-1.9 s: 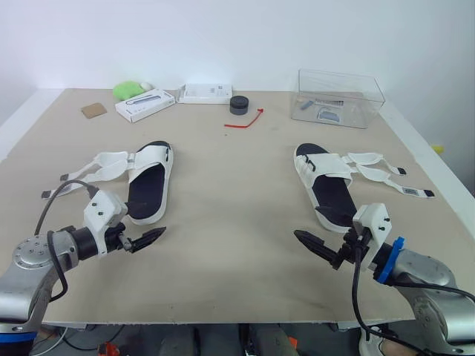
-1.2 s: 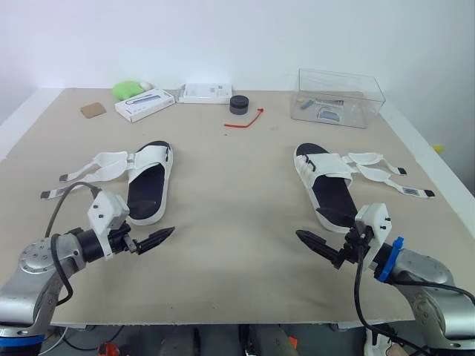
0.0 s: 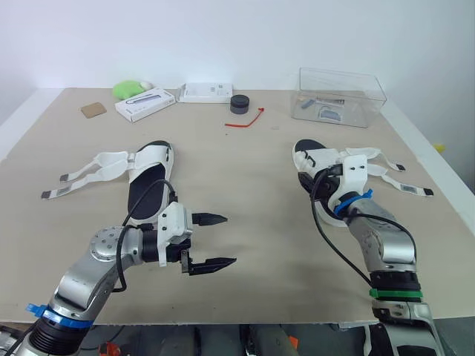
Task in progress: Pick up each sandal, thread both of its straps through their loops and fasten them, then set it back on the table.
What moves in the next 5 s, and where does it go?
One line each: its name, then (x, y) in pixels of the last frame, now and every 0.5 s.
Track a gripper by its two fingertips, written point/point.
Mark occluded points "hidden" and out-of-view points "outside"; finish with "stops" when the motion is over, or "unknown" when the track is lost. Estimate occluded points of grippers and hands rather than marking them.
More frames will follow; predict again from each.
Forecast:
white and black strap sandal: (324, 179) (324, 178) (291, 207) (270, 233) (265, 240) stops
left gripper: (228, 220)/(237, 259) (217, 188)/(236, 220) (211, 202)/(227, 236) (207, 211)/(219, 248) (204, 219)/(214, 258) (202, 215)/(212, 253) (205, 219)/(212, 245) (208, 233)/(210, 240) (214, 243)/(216, 246) (215, 243)/(217, 246) (217, 245)/(220, 248)
right gripper: (298, 173)/(324, 170) (306, 170)/(315, 169) (284, 216)/(290, 213) (274, 254)/(281, 244) (273, 263)/(281, 249) (288, 265)/(282, 239) (286, 239)/(277, 216) (266, 192)/(269, 189) (249, 169)/(259, 176) (245, 161)/(257, 171) (251, 156)/(255, 159)

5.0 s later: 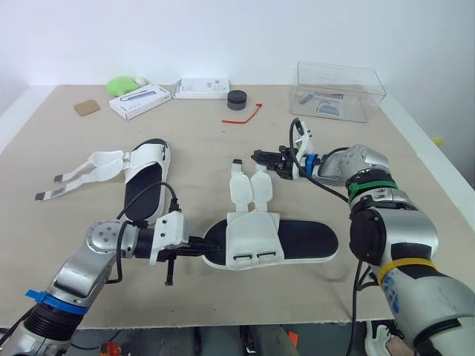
white and black strap sandal: (266, 237) (267, 234) (267, 233) (267, 234) (266, 236) (265, 237) (262, 234) (261, 225) stops
left gripper: (217, 245)/(220, 248) (216, 244)/(219, 247) (217, 237)/(219, 240) (218, 230)/(220, 233) (221, 229)/(223, 231) (223, 228)/(224, 230) (223, 225)/(224, 228) (223, 216)/(224, 220) stops
right gripper: (251, 156)/(255, 159) (251, 149)/(255, 152) (248, 192)/(251, 194) (247, 231)/(254, 241) (260, 214)/(272, 241) (261, 259)/(266, 252) (256, 285)/(258, 259) (251, 271)/(256, 248) (239, 275)/(248, 251) (237, 272)/(244, 260) (236, 277)/(243, 264)

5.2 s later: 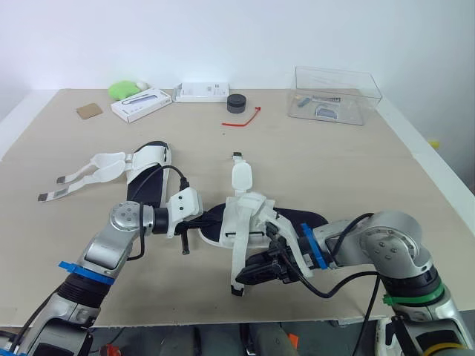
white and black strap sandal: (261, 224) (262, 224) (264, 223) (267, 222) (267, 222) (267, 222) (268, 224) (270, 231) stops
left gripper: (221, 218)/(223, 222) (221, 218)/(223, 222) (223, 217)/(225, 221) (226, 217)/(228, 220) (226, 217)/(228, 220) (226, 217)/(228, 220) (227, 217)/(228, 220) (228, 216)/(230, 219) stops
right gripper: (235, 279)/(243, 266) (230, 280)/(239, 270) (238, 253)/(242, 252) (250, 216)/(254, 216) (255, 213)/(259, 214) (257, 213)/(261, 214) (259, 219)/(263, 219) (256, 230)/(260, 230) (255, 238)/(261, 234) (252, 224)/(259, 221) (251, 232)/(257, 230)

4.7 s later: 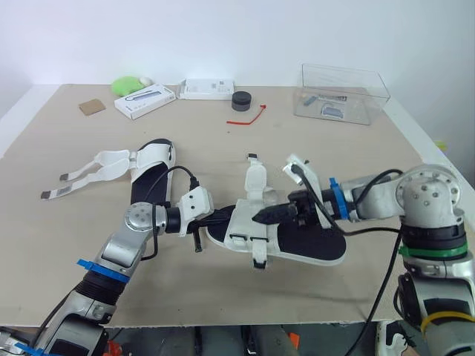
white and black strap sandal: (272, 231) (273, 235) (272, 233) (271, 231) (267, 222) (263, 214) (266, 224) (266, 218) (264, 209) stops
left gripper: (229, 215)/(231, 219) (231, 214)/(232, 218) (230, 214)/(231, 217) (229, 213)/(230, 217) (225, 211)/(227, 214) stops
right gripper: (252, 218)/(258, 217) (250, 242)/(256, 239) (253, 257)/(261, 244) (256, 272)/(266, 249) (255, 270)/(262, 257) (254, 267)/(258, 265) (258, 283)/(261, 266) (258, 269)/(266, 245) (270, 269)/(274, 235) (272, 268)/(276, 248) (259, 251)/(275, 266)

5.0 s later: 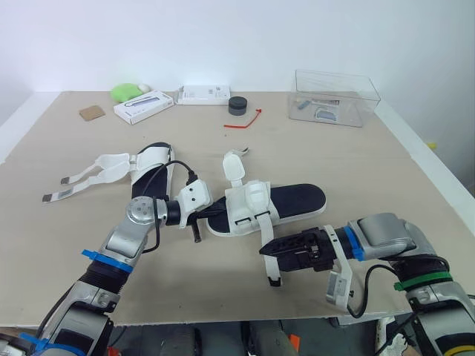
left gripper: (225, 208)/(226, 211) (225, 208)/(226, 211) (225, 208)/(226, 211) (225, 208)/(226, 211) (225, 208)/(227, 211) (226, 208)/(228, 211) (227, 208)/(229, 211) (227, 208)/(229, 211) (227, 207)/(229, 211) (221, 202)/(222, 206) (217, 200)/(218, 203)
right gripper: (259, 251)/(275, 266) (258, 253)/(266, 259) (253, 224)/(257, 224) (247, 196)/(251, 194) (247, 187)/(250, 184) (247, 182)/(251, 180) (247, 183)/(251, 181) (248, 174)/(258, 163) (247, 172)/(254, 163) (254, 180)/(258, 178) (252, 177)/(257, 177)

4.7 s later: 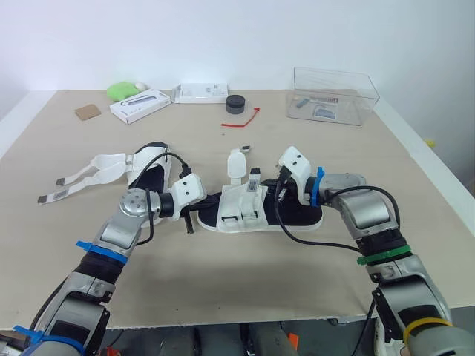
right gripper: (260, 184)/(263, 182) (247, 173)/(253, 173) (235, 161)/(242, 163) (225, 150)/(233, 154) (223, 142)/(232, 147) (222, 136)/(230, 141) (223, 159)/(228, 161) (222, 185)/(226, 187) (223, 182)/(237, 212) (235, 236)/(245, 223) (228, 262)/(240, 237)

